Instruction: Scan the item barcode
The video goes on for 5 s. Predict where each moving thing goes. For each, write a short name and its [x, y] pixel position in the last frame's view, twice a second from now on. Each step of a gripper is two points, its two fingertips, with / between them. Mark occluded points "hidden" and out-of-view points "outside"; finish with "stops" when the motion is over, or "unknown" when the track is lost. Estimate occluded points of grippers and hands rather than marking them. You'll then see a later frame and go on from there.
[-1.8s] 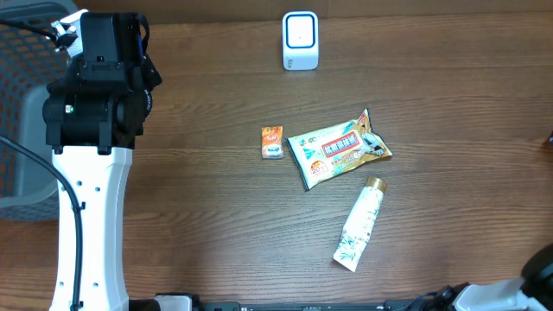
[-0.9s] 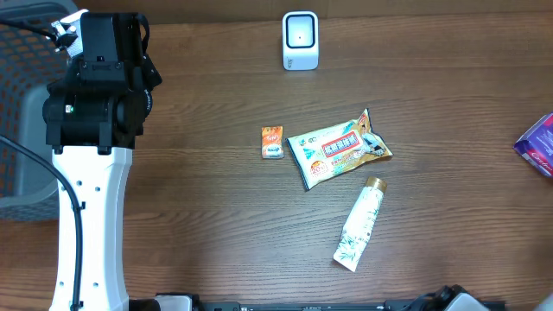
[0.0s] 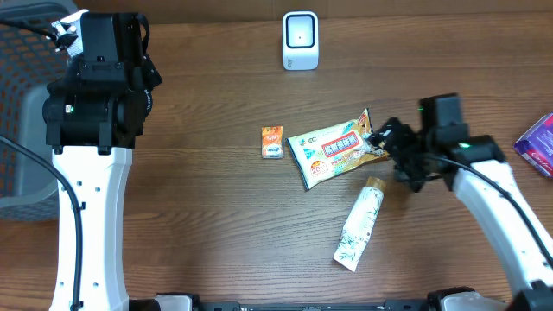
pale yellow wipes pack: [337, 149] [337, 149] [337, 149] [336, 150] [330, 151] [304, 148] [270, 162] [274, 164] [296, 147] [319, 132] [316, 148]
robot's right gripper: [364, 141]/[392, 171] [323, 160]/[357, 181] [307, 163]/[335, 181] [314, 165]/[331, 177] [319, 166]/[319, 166] [299, 168]/[299, 168] [274, 183]/[274, 183] [285, 163]/[285, 163] [292, 150]/[292, 150] [338, 118]/[338, 118] [319, 138]/[319, 138]

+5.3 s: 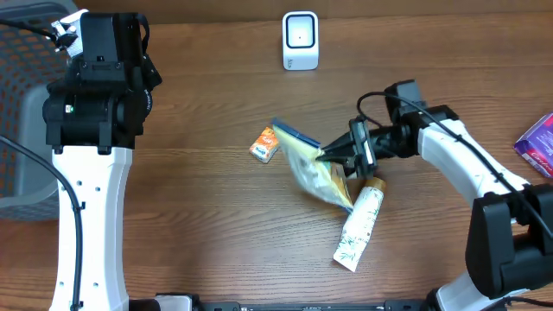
pale yellow wipes pack: [312, 167] [316, 182] [319, 188] [330, 159] [337, 149] [337, 149] [337, 149] [337, 149] [337, 149] [335, 149] [328, 150]
robot's right gripper: [315, 160]/[315, 160] [308, 187]/[308, 187] [297, 172]/[297, 172] [330, 93]/[330, 133] [360, 70]/[354, 100] [364, 64]/[361, 101] [425, 92]/[462, 121] [381, 133]/[414, 141] [362, 149]/[386, 155] [353, 151]/[366, 160] [343, 159]/[350, 164]

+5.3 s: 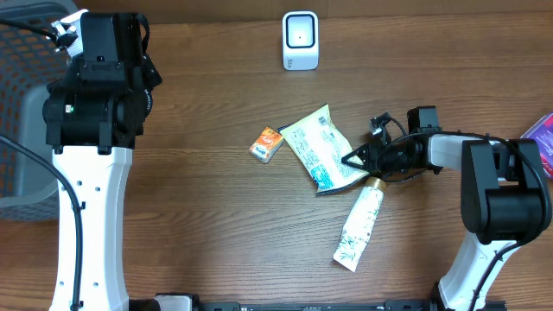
pale yellow wipes pack: [323, 150] [325, 148] [340, 157] [337, 170] [299, 193] [297, 189] [297, 189] [297, 190] [294, 193] [280, 201] [278, 199]
robot's right gripper: [343, 162]/[344, 162] [344, 155]/[344, 155] [356, 151]/[356, 151] [341, 169]/[341, 169] [313, 185]/[313, 185] [310, 187]/[328, 179] [312, 180]/[330, 166] [306, 187]/[317, 180] [297, 197]/[307, 191] [288, 204]/[291, 202] [286, 203]/[286, 203]

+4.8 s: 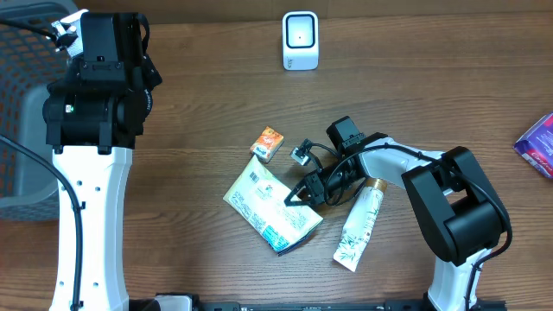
pale yellow wipes pack: [272, 205] [287, 190] [290, 192] [291, 194] [289, 194] [285, 194] [287, 197] stops
robot's right gripper: [286, 204]/[286, 204] [299, 185]/[299, 185] [303, 195]/[312, 196] [294, 206]/[310, 203] [289, 206]/[301, 205] [292, 206]/[294, 206] [296, 210]/[296, 210] [291, 207]/[303, 207] [301, 193]/[315, 200] [304, 206]/[313, 212] [300, 202]/[307, 208]

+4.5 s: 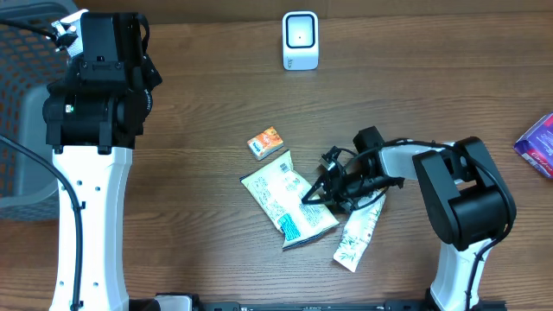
pale yellow wipes pack: [289, 200] [289, 200] [290, 202] [292, 204] [294, 195] [298, 191] [301, 194] [299, 197] [294, 196] [286, 193] [286, 194]
robot's right gripper: [304, 206]/[313, 212] [300, 202]/[307, 208] [300, 204]/[300, 204] [307, 207]/[307, 207] [309, 191]/[309, 191] [301, 186]/[301, 186] [303, 183]/[303, 183] [308, 200]/[323, 203] [294, 204]/[304, 205] [293, 207]/[293, 207] [301, 186]/[301, 186]

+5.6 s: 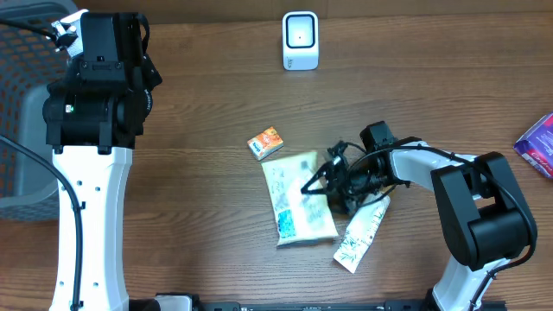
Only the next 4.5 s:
pale yellow wipes pack: [299, 199] [302, 202] [294, 204] [282, 199] [300, 193] [314, 179] [301, 174] [285, 169] [290, 150] [293, 149]
robot's right gripper: [303, 196]/[317, 210] [296, 197]/[321, 212] [284, 204]/[308, 216] [288, 212]/[288, 212] [306, 205]/[306, 205] [325, 185]/[325, 185] [305, 164]/[305, 164] [290, 166]/[290, 166] [294, 141]/[294, 141] [297, 135]/[297, 135]

